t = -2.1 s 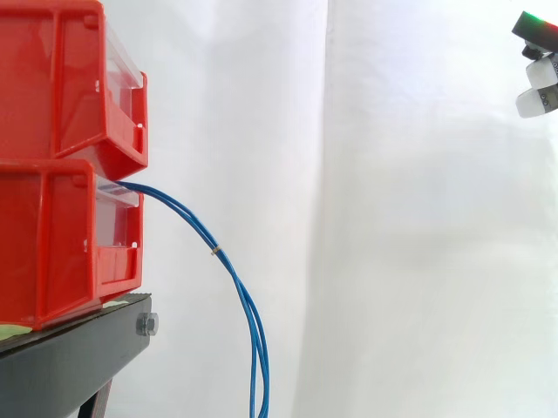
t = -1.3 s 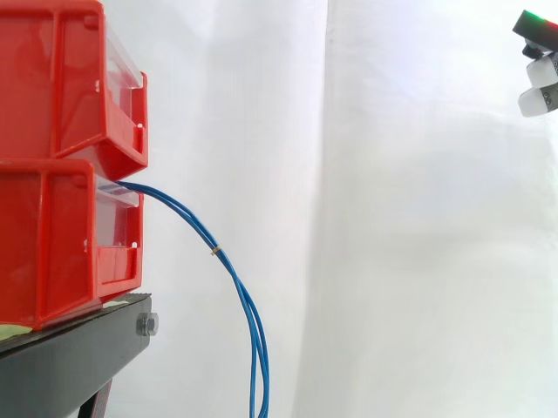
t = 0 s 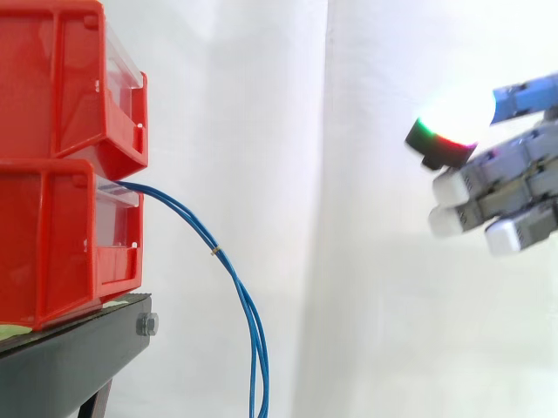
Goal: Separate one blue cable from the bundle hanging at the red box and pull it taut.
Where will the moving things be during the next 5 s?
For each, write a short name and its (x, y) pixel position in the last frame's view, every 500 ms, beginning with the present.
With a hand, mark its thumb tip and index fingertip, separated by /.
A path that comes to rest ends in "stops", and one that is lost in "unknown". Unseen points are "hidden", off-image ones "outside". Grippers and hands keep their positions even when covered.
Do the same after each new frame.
blue cable: (230, 266) (230, 266) (230, 266) (230, 266) (230, 266) (230, 266) (230, 266) (231, 266) (233, 266) (233, 266) (242, 263)
blue cable with tape tag: (229, 268) (229, 268) (229, 268) (229, 268) (229, 268) (229, 268) (229, 268) (231, 268) (233, 268) (233, 268) (242, 264)
blue cable: (232, 268) (232, 268) (232, 268) (232, 268) (232, 268) (232, 268) (232, 268) (233, 268) (235, 268) (235, 267) (244, 264)
five-fingered robot hand: (548, 17)/(439, 113) (493, 63)/(384, 159) (439, 108)/(329, 204) (401, 158)/(296, 246) (351, 212)/(243, 298) (286, 269)/(168, 359) (277, 226)/(142, 315) (276, 233)/(148, 315) (285, 237)/(163, 327) (289, 240)/(176, 336) (288, 250)/(185, 336)

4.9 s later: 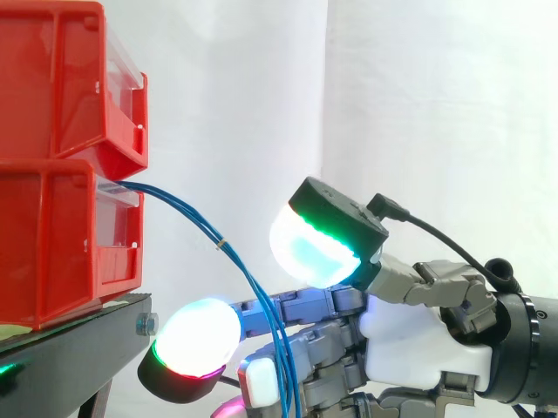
blue cable: (241, 263) (255, 258) (275, 252) (279, 240) (285, 217) (290, 207) (293, 206) (295, 204) (296, 206) (298, 211) (299, 215)
blue cable with tape tag: (242, 265) (257, 260) (278, 254) (286, 247) (297, 227) (305, 219) (307, 217) (306, 213) (306, 213) (305, 215) (303, 217)
blue cable: (243, 264) (257, 258) (276, 250) (280, 238) (285, 214) (291, 203) (294, 202) (294, 200) (295, 201) (297, 206) (298, 210)
five-fingered robot hand: (290, 245)/(184, 337) (296, 245)/(208, 321) (308, 213)/(241, 295) (295, 194)/(241, 269) (282, 176)/(237, 228) (283, 151)/(241, 212) (286, 136)/(246, 212) (284, 129)/(250, 212) (283, 128)/(254, 214) (282, 138)/(258, 219) (283, 150)/(261, 223)

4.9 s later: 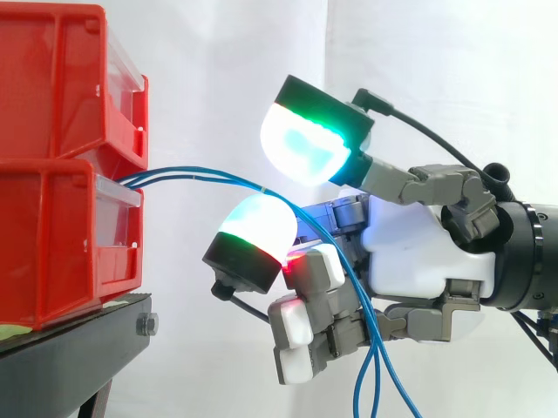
blue cable: (300, 215) (297, 214) (293, 212) (294, 212) (291, 215) (289, 218) (289, 219) (289, 219) (289, 219) (287, 239) (287, 239)
blue cable with tape tag: (304, 218) (300, 217) (296, 216) (297, 214) (293, 217) (289, 221) (284, 224) (289, 221) (285, 223) (284, 239) (285, 241)
blue cable: (299, 210) (296, 209) (293, 208) (294, 207) (291, 211) (289, 215) (289, 216) (289, 215) (289, 216) (286, 237) (287, 238)
five-fingered robot hand: (282, 145)/(262, 223) (289, 166)/(258, 222) (295, 188)/(255, 221) (278, 152)/(250, 219) (280, 165)/(248, 222) (281, 177)/(246, 225) (295, 199)/(243, 225) (282, 156)/(242, 223) (287, 188)/(242, 224) (292, 178)/(252, 254) (286, 210)/(252, 254)

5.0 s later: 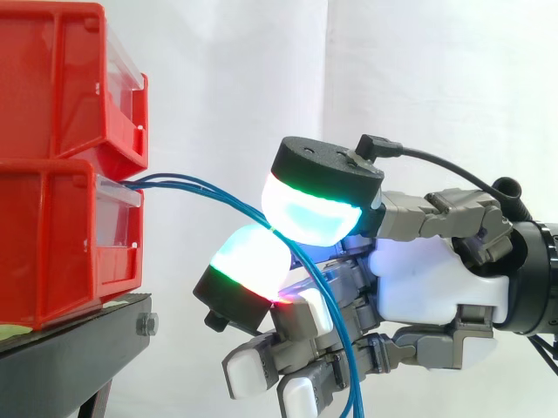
blue cable: (287, 239) (285, 235) (287, 223) (288, 211) (292, 214) (294, 219) (289, 221) (285, 222) (285, 222) (285, 222) (288, 218)
blue cable with tape tag: (285, 241) (282, 244) (253, 254) (223, 264) (215, 269) stops
blue cable: (287, 238) (285, 232) (286, 220) (287, 208) (289, 213) (291, 219) (287, 222) (283, 223) (282, 223) (280, 224) (284, 218)
five-fingered robot hand: (286, 210)/(252, 254) (286, 179)/(251, 253) (276, 172)/(247, 236) (266, 165)/(243, 219) (264, 171)/(244, 221) (266, 178)/(245, 226) (273, 184)/(245, 227) (275, 187)/(244, 228) (273, 187)/(243, 228) (270, 186)/(242, 229) (283, 177)/(244, 225)

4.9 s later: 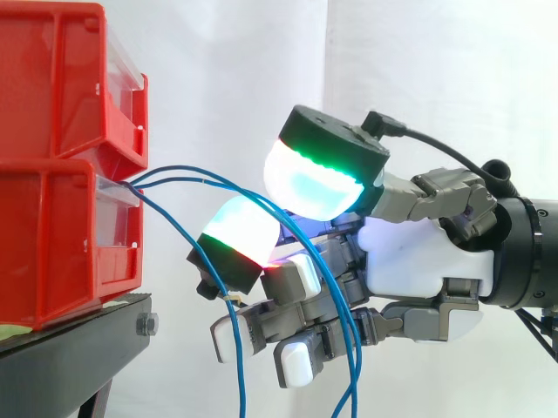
blue cable: (288, 218) (291, 219) (294, 219) (300, 218) (304, 217) (303, 218) (299, 219) (295, 223) (289, 233) (284, 244) (295, 242)
blue cable with tape tag: (214, 270) (215, 271) (211, 274) (213, 275) (214, 275) (209, 279) stops
blue cable: (283, 219) (289, 217) (289, 222) (298, 224) (295, 224) (230, 259) (213, 273) (212, 278) stops
five-fingered robot hand: (287, 181)/(242, 225) (269, 160)/(249, 225) (275, 185)/(250, 229) (287, 185)/(259, 227) (291, 174)/(263, 227) (286, 179)/(264, 229) (278, 174)/(263, 232) (271, 170)/(262, 238) (268, 188)/(261, 252) (265, 205)/(259, 265) (272, 206)/(267, 262)

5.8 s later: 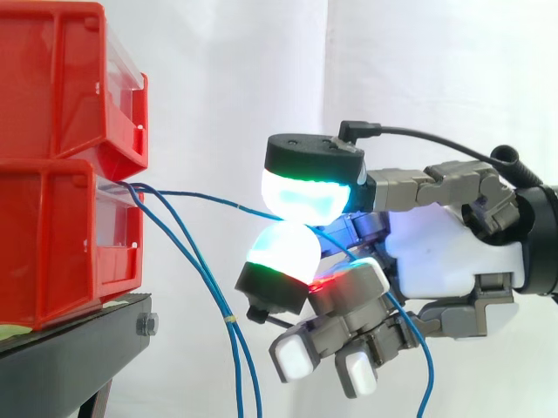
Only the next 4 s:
blue cable: (321, 233) (323, 232) (333, 231) (340, 233) stops
robot's hand: (368, 255) (371, 256) (417, 231) (419, 236) stops

